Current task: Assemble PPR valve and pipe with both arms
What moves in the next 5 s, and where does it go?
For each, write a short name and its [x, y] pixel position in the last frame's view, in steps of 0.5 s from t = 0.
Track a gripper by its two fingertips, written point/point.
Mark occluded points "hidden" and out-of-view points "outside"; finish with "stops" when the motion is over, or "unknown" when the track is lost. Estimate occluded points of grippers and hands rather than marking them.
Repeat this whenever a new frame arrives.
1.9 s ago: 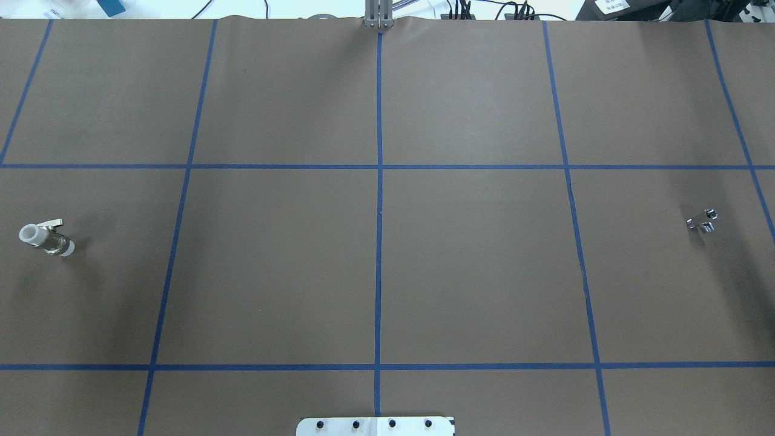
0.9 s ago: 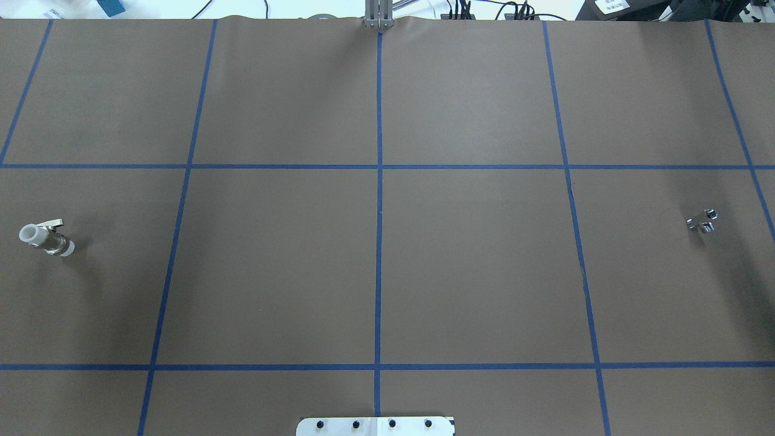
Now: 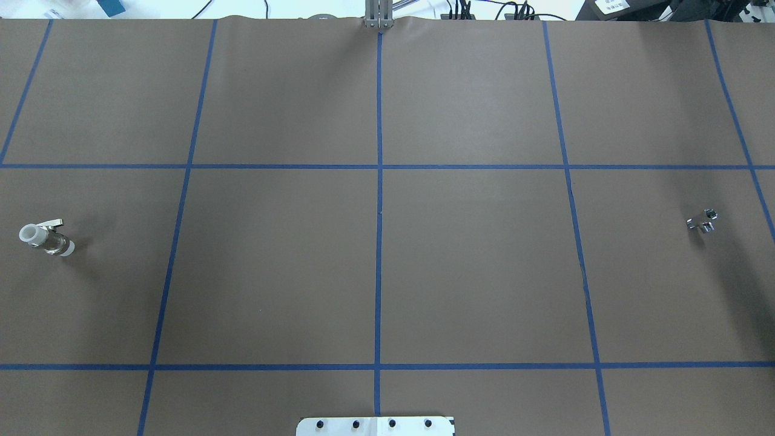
white PPR valve with handle: [47, 240] [47, 240] [47, 240] [47, 240] [47, 240] [47, 240] [47, 240] [47, 240] [48, 239] [49, 238] [60, 228]
robot's left gripper: outside outside/[27, 169] outside/[46, 192] outside/[48, 215] [10, 238]/[61, 227] [13, 237]/[64, 227] [18, 235]/[65, 226] [22, 237]/[62, 228] [27, 237]/[59, 231] [33, 234]/[57, 229] [46, 222]/[71, 217]

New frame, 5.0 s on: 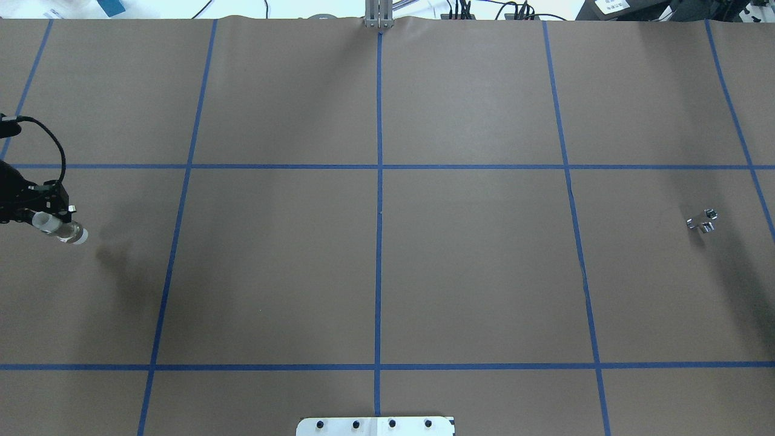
white PPR valve with handle: [61, 228] [131, 176] [227, 156] [315, 144] hidden hidden [379, 162] [379, 166] [380, 168] [381, 173] [380, 175]
robot's left gripper: [47, 221]/[72, 216] [114, 171]/[140, 166] [212, 147]/[236, 141] [303, 140]/[324, 133] [351, 147]/[371, 140] [359, 153]/[380, 147] [365, 162]/[385, 156] [365, 165]/[385, 160] [366, 166]/[386, 160] stops

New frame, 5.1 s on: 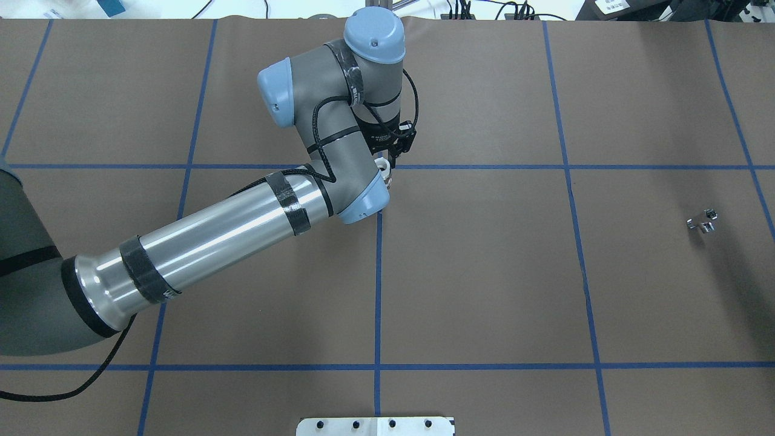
robot's left gripper: [365, 172]/[388, 165] [359, 170]/[400, 157] [352, 146]/[395, 131] [310, 128]/[357, 116] [302, 127]/[349, 114] [301, 126]/[348, 113] [297, 127]/[343, 115] stops
robot's right gripper: outside outside outside [741, 169]/outside [709, 188]/[752, 181] [698, 204]/[739, 196] [694, 212]/[733, 203] [686, 220]/[724, 211] [691, 225]/[723, 216] [693, 224]/[716, 218] [693, 223]/[714, 218]

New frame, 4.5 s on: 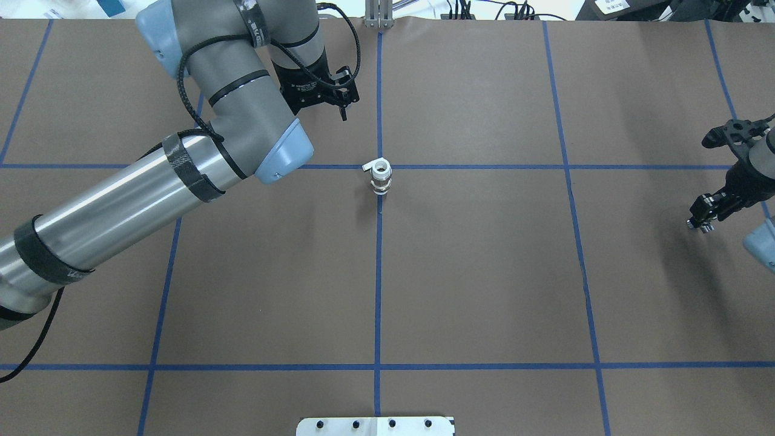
small chrome pipe fitting: [704, 222] [703, 219] [703, 216] [701, 213] [656, 128] [541, 137] [462, 142] [387, 139] hidden hidden hidden
robot's left gripper: [294, 130]/[341, 117] [292, 131]/[339, 118] [293, 131]/[340, 118] [290, 130]/[337, 117] [208, 112]/[257, 109] [131, 113]/[180, 120] [121, 119]/[171, 125] stops
robot's right gripper: [693, 225]/[717, 218] [693, 223]/[714, 218] [695, 222]/[708, 219] [700, 188]/[714, 186] [648, 122]/[664, 121] [526, 136]/[542, 139] [429, 130]/[445, 134] [382, 137]/[398, 141] [368, 148]/[383, 151] [370, 150]/[385, 153] [373, 152]/[389, 154]

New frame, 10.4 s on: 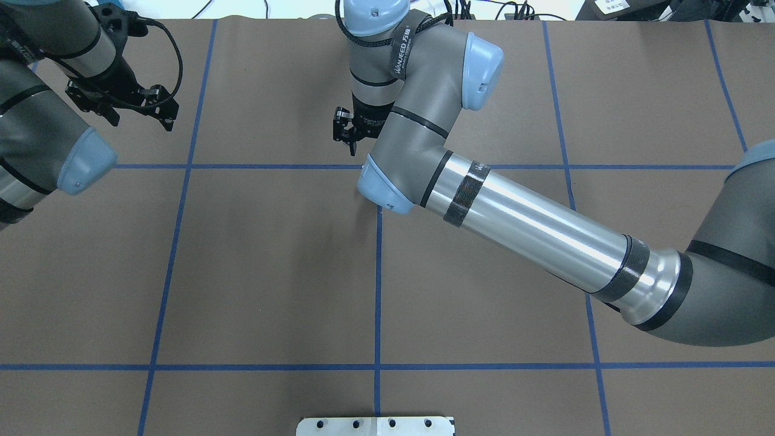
robot's left gripper: [120, 122]/[170, 127] [113, 113]/[163, 118] [49, 89]/[101, 95] outside outside outside outside outside stops
robot's right gripper: [356, 152]/[402, 158] [369, 125]/[417, 132] [510, 113]/[562, 108] [683, 107]/[736, 97] [759, 130]/outside outside outside outside outside outside outside

